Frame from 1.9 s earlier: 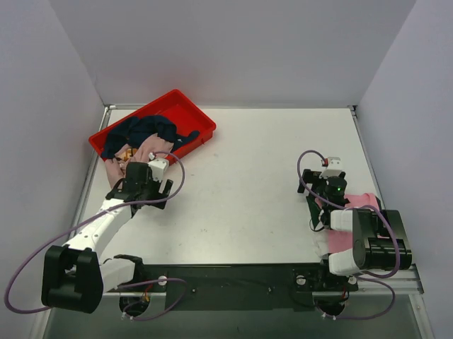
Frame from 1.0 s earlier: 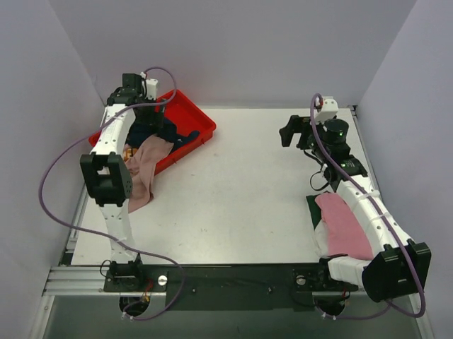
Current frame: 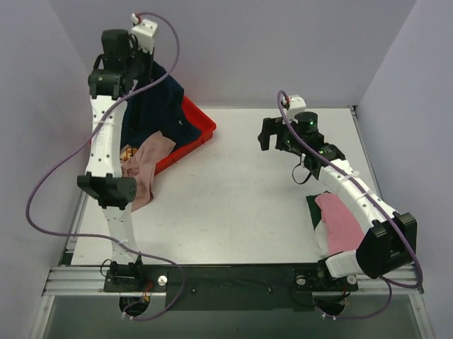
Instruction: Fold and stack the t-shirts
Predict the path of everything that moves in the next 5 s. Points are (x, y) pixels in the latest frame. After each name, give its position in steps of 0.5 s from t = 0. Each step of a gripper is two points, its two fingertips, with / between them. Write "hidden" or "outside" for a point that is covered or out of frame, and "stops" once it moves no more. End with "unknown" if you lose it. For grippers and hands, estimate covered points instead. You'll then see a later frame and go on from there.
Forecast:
navy t-shirt: (156, 112) (207, 126) (240, 199) (246, 188) (253, 194) (255, 194) (265, 190) (289, 182) (262, 187) (259, 192) (259, 193)
dusty pink t-shirt: (137, 173) (150, 170) (145, 169) stops
robot's left gripper: (152, 67)/(152, 67) (175, 44)/(175, 44) (248, 99)/(248, 99) (269, 150)/(274, 171) (211, 159)/(219, 177) (199, 180)/(207, 197) (199, 184)/(199, 184) (199, 171)/(199, 171) (187, 190)/(188, 196) (190, 184)/(192, 192) (215, 206)/(217, 218)
robot's right gripper: (258, 137)/(284, 132) (262, 135)/(288, 125) (285, 150)/(311, 146) (291, 150)/(314, 155) (283, 197)/(305, 200) (284, 210)/(303, 211) (303, 189)/(306, 189) (350, 155)/(354, 154) (287, 124)/(290, 123) (277, 148)/(294, 150) (300, 228)/(317, 236)

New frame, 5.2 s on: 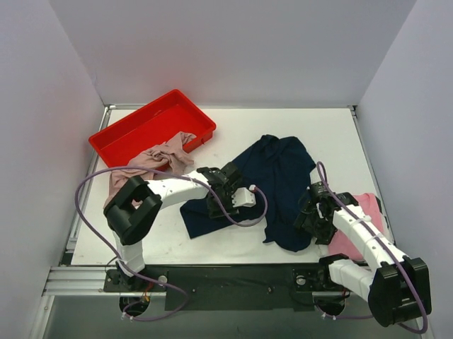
navy t-shirt: (259, 193) (256, 186) (253, 181) (249, 188) (249, 187) (249, 186) (247, 188) (254, 178) (267, 152) (256, 169) (256, 203)
robot's left gripper: (216, 205)/(217, 217) (202, 185)/(202, 185) (187, 174)/(187, 175) (190, 173)/(194, 182) (223, 199)/(223, 212) (226, 196)/(227, 208) (224, 195)/(225, 204) (220, 198)/(220, 198) (196, 128)/(196, 128) (207, 175)/(207, 175) (212, 240)/(209, 247)
robot's right gripper: (297, 232)/(315, 242) (303, 219)/(305, 220) (308, 214)/(310, 215) (308, 220)/(310, 221) (309, 215)/(311, 216) (309, 212)/(311, 213) (311, 206)/(313, 208) (317, 157)/(320, 159) (327, 124)/(330, 125) (324, 152)/(327, 153) (314, 159)/(317, 160)

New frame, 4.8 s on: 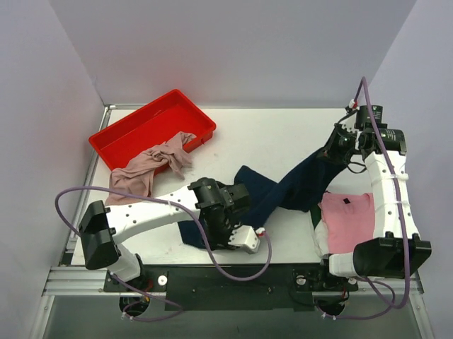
navy t-shirt: (260, 199) (249, 209) (248, 210) (248, 209) (247, 183) (248, 146) (255, 137) (222, 150) (226, 188) (234, 193) (243, 193)
robot's left gripper: (215, 245)/(212, 250) (213, 219)/(212, 227) (235, 219)/(228, 237) (229, 234)/(229, 234) (181, 113)/(181, 113) (136, 88)/(136, 88) (111, 88)/(111, 88) (25, 71)/(25, 71) (68, 105)/(68, 105) (150, 158)/(150, 158) (162, 159)/(162, 159)
robot's right gripper: (316, 157)/(318, 158) (312, 168)/(315, 169) (312, 176)/(314, 177) (311, 180)/(313, 181) (338, 104)/(340, 106) (353, 85)/(354, 87) (354, 103)/(355, 104) (347, 115)/(350, 113) (329, 131)/(331, 129) (297, 130)/(298, 132) (294, 120)/(297, 123)

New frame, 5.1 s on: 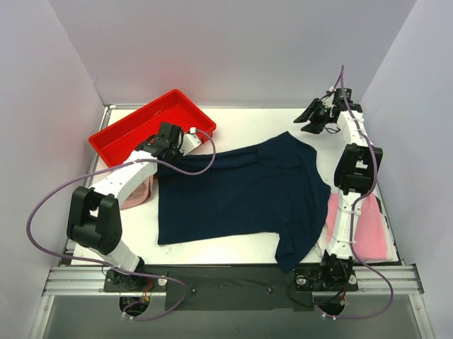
robot's right gripper: (294, 122)/(301, 129) (299, 150)/(306, 154) (296, 161)/(304, 166) (293, 161)/(298, 164) (305, 152)/(307, 153) (293, 153)/(303, 159) (295, 161)/(304, 167) (291, 160)/(298, 165) (292, 159)/(297, 163) (297, 161)/(298, 162) (307, 147)/(309, 148)

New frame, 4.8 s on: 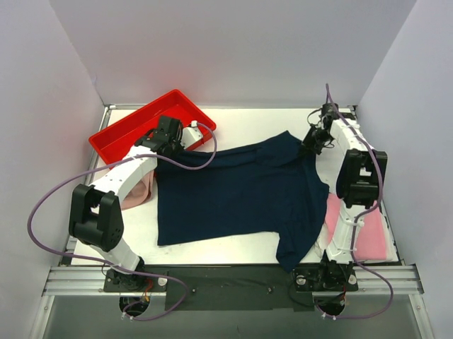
navy t-shirt: (245, 193) (245, 198) stops
robot's left gripper: (165, 152)/(165, 152) (164, 157)/(164, 157) (165, 194)/(165, 194) (165, 169)/(165, 169) (164, 153)/(164, 153) (163, 182)/(163, 182) (167, 183)/(169, 193) (244, 174)/(243, 185) (282, 189)/(281, 196) (286, 199)/(284, 206) (286, 193)/(285, 197)
robot's right gripper: (298, 154)/(299, 155) (320, 161)/(322, 162) (316, 200)/(318, 201) (326, 171)/(327, 173) (322, 142)/(324, 143) (318, 184)/(319, 186) (316, 188)/(318, 190) (306, 167)/(307, 169) (301, 164)/(302, 166) stops

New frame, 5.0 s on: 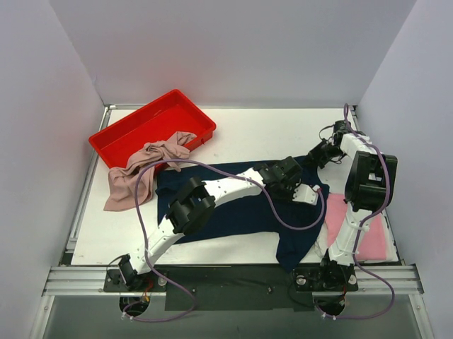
robot's left gripper: (287, 193)/(285, 198) (288, 196)/(288, 196) (274, 203)/(274, 203) (269, 202)/(269, 202) (266, 204)/(264, 210) (231, 202)/(229, 212) (170, 234)/(170, 248) (164, 230)/(164, 236) (162, 228)/(162, 228) (161, 244)/(161, 244) (163, 216)/(163, 216)
robot's right gripper: (300, 163)/(301, 165) (300, 168)/(301, 170) (306, 196)/(308, 198) (311, 211)/(313, 213) (307, 214)/(315, 221) (298, 232)/(313, 240) (288, 253)/(303, 261) (288, 258)/(290, 259) (300, 229)/(302, 230) (321, 198)/(324, 199) (307, 166)/(309, 167)

